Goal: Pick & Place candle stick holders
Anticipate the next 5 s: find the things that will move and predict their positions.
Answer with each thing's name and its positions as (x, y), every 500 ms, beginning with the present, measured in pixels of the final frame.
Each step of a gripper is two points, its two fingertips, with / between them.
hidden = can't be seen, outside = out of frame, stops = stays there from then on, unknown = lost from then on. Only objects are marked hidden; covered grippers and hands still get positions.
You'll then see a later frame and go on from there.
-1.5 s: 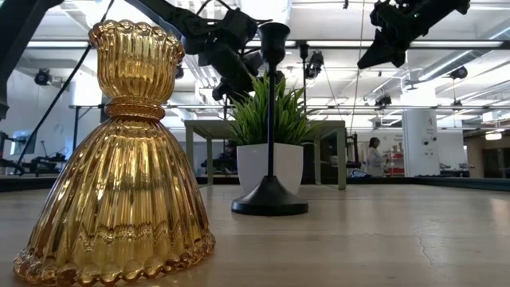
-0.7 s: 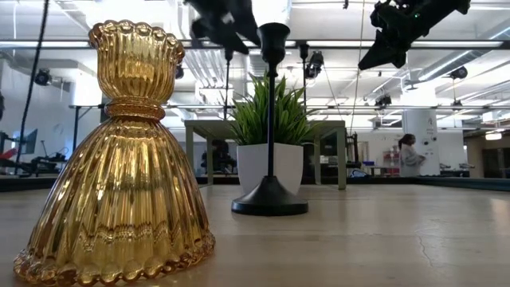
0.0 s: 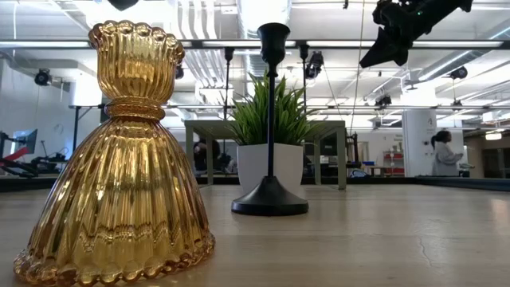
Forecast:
robot's left gripper: outside (111, 19)/outside (95, 36)/outside (116, 63)/(100, 39) (129, 64)/(118, 49) (146, 42)/(140, 29) (151, 31)/(145, 21) stops
robot's right gripper: (360, 65)/(361, 66) (360, 62)/(360, 64) (373, 31)/(373, 33) (387, 15)/(387, 15) (416, 42)/(416, 42) outside outside outside outside outside (465, 150)/(468, 150)

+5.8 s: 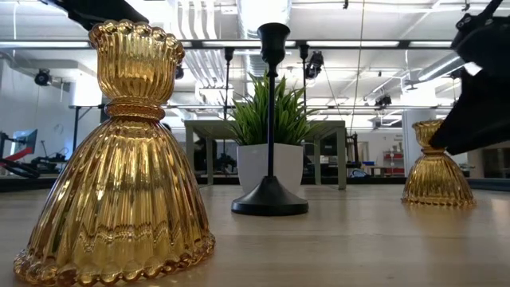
amber ribbed glass candlestick holder: (437, 164) (438, 161) (430, 141) (394, 78) (346, 39) (301, 73) (292, 92) (286, 103) stops
robot's right gripper: (432, 148)/(449, 155) (409, 155)/(420, 157) (407, 140)/(415, 142) (375, 73)/(381, 78) (335, 30)/(339, 36) (290, 62)/(295, 66) (276, 86)/(280, 88) (276, 96)/(280, 98) (275, 99)/(279, 101) stops

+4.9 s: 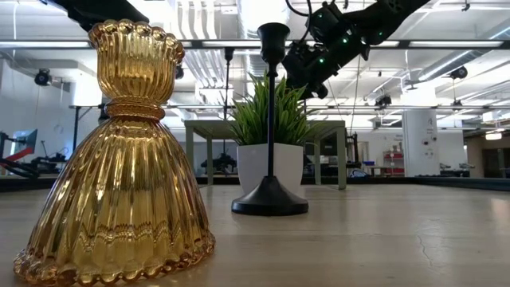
robot's left gripper: (152, 33)/(146, 22) (152, 33)/(146, 23) (152, 34)/(146, 23) (151, 34)/(146, 23) (151, 34)/(146, 23) (151, 33)/(143, 21) (149, 29)/(136, 16) (137, 29)/(115, 13) (128, 22)/outside (117, 38)/(60, 5) (148, 99)/(93, 68)
robot's right gripper: (276, 100)/(280, 102) (271, 105)/(275, 107) (271, 105)/(277, 108) (275, 97)/(281, 101) (281, 99)/(286, 102) (306, 72)/(308, 76) (347, 13)/(347, 13) (386, 39)/(386, 39) (403, 48)/(403, 48) (403, 44)/(403, 45) (405, 24)/(405, 24)

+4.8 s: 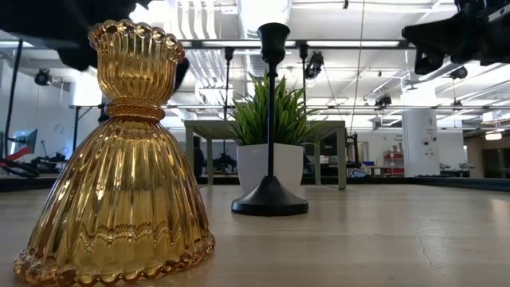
amber ribbed glass candlestick holder: (120, 159) (120, 159) (124, 160) (146, 161) (135, 138) (57, 56) hidden (218, 28) (234, 64) (242, 83) (243, 96)
robot's left gripper: (136, 72)/(78, 40) (147, 102)/(75, 61) (157, 111)/(54, 51) (186, 117)/(70, 50) (203, 109)/(91, 53) outside outside (227, 24)/(231, 18) (245, 58)/(250, 55) (251, 84)/(256, 83) (251, 93)/(257, 92)
robot's right gripper: (404, 33)/(404, 33) (406, 19)/(406, 19) (405, 26)/(405, 26) stops

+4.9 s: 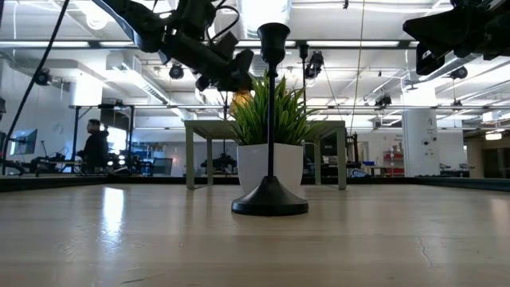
amber ribbed glass candlestick holder: (243, 95) (245, 103) stops
robot's left gripper: (251, 90)/(257, 88) (254, 99)/(259, 98) (254, 99)/(260, 97) (255, 100)/(260, 98) (257, 105)/(262, 103) (258, 105)/(263, 103) (255, 106)/(265, 103) (253, 108)/(266, 103) (249, 104)/(262, 99) (243, 100)/(255, 93) (229, 88)/(237, 77)

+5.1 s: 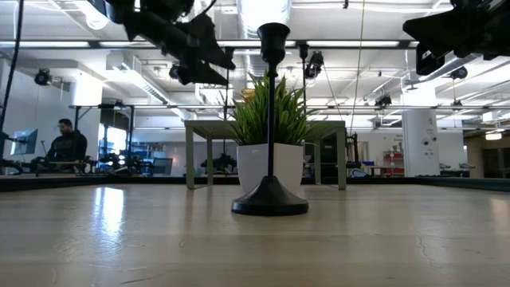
robot's left gripper: (227, 83)/(233, 69) (190, 40)/(174, 4) (92, 41)/outside outside (42, 50)/(33, 17) (127, 33)/(123, 20) (100, 72)/(80, 44) (35, 96)/outside outside outside outside

